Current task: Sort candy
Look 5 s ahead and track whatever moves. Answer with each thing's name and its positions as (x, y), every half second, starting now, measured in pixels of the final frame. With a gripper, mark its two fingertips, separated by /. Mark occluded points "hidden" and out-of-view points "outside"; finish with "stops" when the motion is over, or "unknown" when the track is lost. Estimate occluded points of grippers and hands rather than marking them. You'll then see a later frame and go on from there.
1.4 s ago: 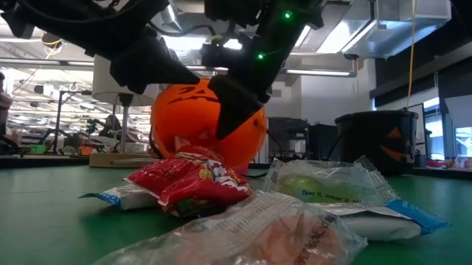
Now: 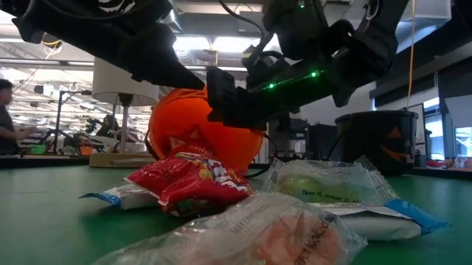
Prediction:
robot's left gripper: (202, 88)/(202, 88) (203, 90)/(203, 90) (201, 96)/(201, 96) (201, 96)/(201, 96) (201, 95)/(201, 95) (200, 97)/(200, 97) (199, 99)/(199, 99) stops
robot's right gripper: (210, 116)/(224, 122) (184, 116)/(200, 122) (173, 153)/(190, 155) (175, 166)/(191, 166) (169, 149)/(186, 149) (178, 160)/(193, 159) (185, 159)/(186, 159) (176, 128)/(176, 128) (185, 134)/(185, 134) (229, 133)/(229, 133) (231, 127)/(233, 127)

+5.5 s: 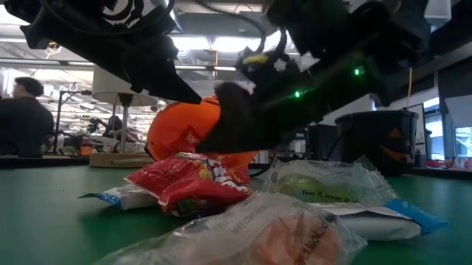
orange pumpkin bucket: (204, 135) (202, 136) (202, 136) (202, 135) (201, 134) (198, 134) (194, 133) (194, 130) (194, 126) stops
white and blue candy bar: hidden hidden hidden (211, 145) (254, 126) (304, 106) (354, 87) hidden hidden hidden hidden
red candy packet: (189, 145) (188, 146) (188, 145) (189, 144) (187, 144) (185, 144) (182, 144) (186, 145) (191, 146) (202, 149) (214, 153)
robot's left gripper: (199, 103)/(199, 103) (199, 104)/(199, 104) (199, 104)/(199, 104) (198, 106)/(198, 106) (198, 107)/(198, 107) (198, 107)/(198, 107) (199, 107)/(199, 107) (199, 108)/(199, 108) (202, 104)/(202, 104) (202, 64)/(202, 64) (195, 35)/(195, 35)
robot's right gripper: (197, 145)/(218, 147) (190, 180)/(213, 175) (204, 176)/(209, 175) (215, 147)/(218, 147) (265, 114)/(265, 114) (324, 66)/(324, 66) (361, 73)/(361, 73) (367, 94)/(370, 93) (342, 84)/(353, 77) (319, 56)/(328, 54) (299, 61)/(305, 61)

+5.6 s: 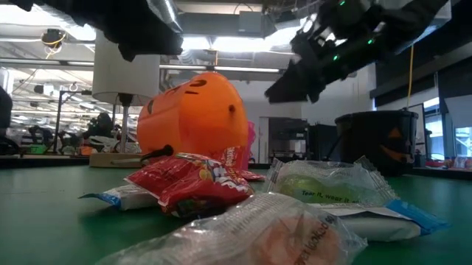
orange pumpkin bucket: (193, 125) (193, 125) (192, 125) (192, 124) (193, 121) (195, 118) (203, 113) (220, 115) (237, 117) (252, 119) (263, 119)
red candy packet: (229, 158) (229, 158) (229, 158) (229, 158) (235, 153) (243, 148) hidden hidden hidden hidden hidden
robot's left gripper: (182, 50)/(182, 43) (180, 65)/(183, 58) (163, 75)/(168, 74) (148, 105)/(154, 106) (149, 102)/(154, 103) (148, 91)/(153, 91) stops
robot's right gripper: (265, 91)/(269, 97) (242, 116)/(247, 121) (242, 130)/(247, 134) (237, 119)/(240, 122) (237, 118)/(239, 121) (238, 120)/(238, 120) (240, 107)/(240, 107) (265, 70)/(266, 70) (277, 96)/(277, 96) (258, 90)/(258, 90) (254, 81)/(254, 81)

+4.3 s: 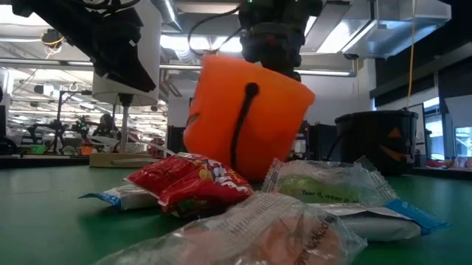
orange pumpkin bucket: (247, 119) (258, 119) (270, 119) (280, 116) (284, 102) (299, 93) (308, 93) (296, 123) (267, 122) (236, 112) (218, 117)
robot's right gripper: (269, 101)/(269, 101) (244, 75)/(244, 75) (273, 87)/(273, 87) (291, 92)/(291, 92) (294, 91)/(294, 91) (298, 73)/(298, 73) (308, 73)/(308, 74) (299, 89)/(299, 89) (280, 103)/(280, 103) (253, 114)/(253, 114) (244, 117)/(244, 117)

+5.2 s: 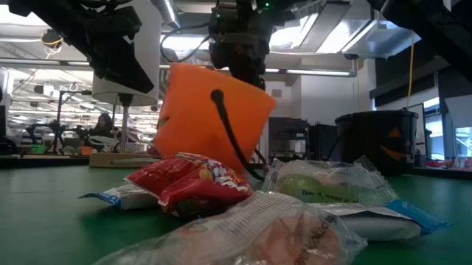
orange pumpkin bucket: (212, 120) (210, 125) (205, 127) (205, 127) (207, 126) (214, 126) stops
robot's left gripper: (149, 91)/(153, 88) (149, 91)/(153, 88) (148, 93)/(151, 91) (163, 96)/(167, 96) (183, 116)/(187, 116) (186, 128)/(190, 127) (188, 125)/(191, 124) (178, 85)/(180, 80) (161, 53)/(162, 45) (155, 56)/(156, 47) (155, 57)/(155, 49)
robot's right gripper: (238, 106)/(238, 106) (240, 105)/(243, 110) (241, 64)/(242, 70) (255, 53)/(254, 61) (284, 91)/(283, 98) (285, 97)/(283, 102) (312, 111)/(308, 117) (336, 154)/(327, 154) (336, 182)/(319, 177) (338, 189)/(331, 186) (331, 115)/(328, 117)

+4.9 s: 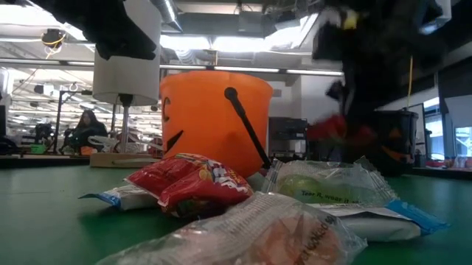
robot's left gripper: (155, 56)/(155, 49) (155, 57)/(156, 49) (156, 55)/(157, 48) (156, 54)/(158, 47) (162, 42)/(163, 33) (167, 25)/(166, 15) (168, 20)/(167, 9) outside outside outside outside
robot's right gripper: (341, 139)/(338, 140) (268, 14)/(266, 19) (236, 21)/(236, 28) (241, 20)/(241, 33) (270, 11)/(267, 24) (360, 44)/(347, 61) outside outside outside outside (383, 44)/(383, 44)

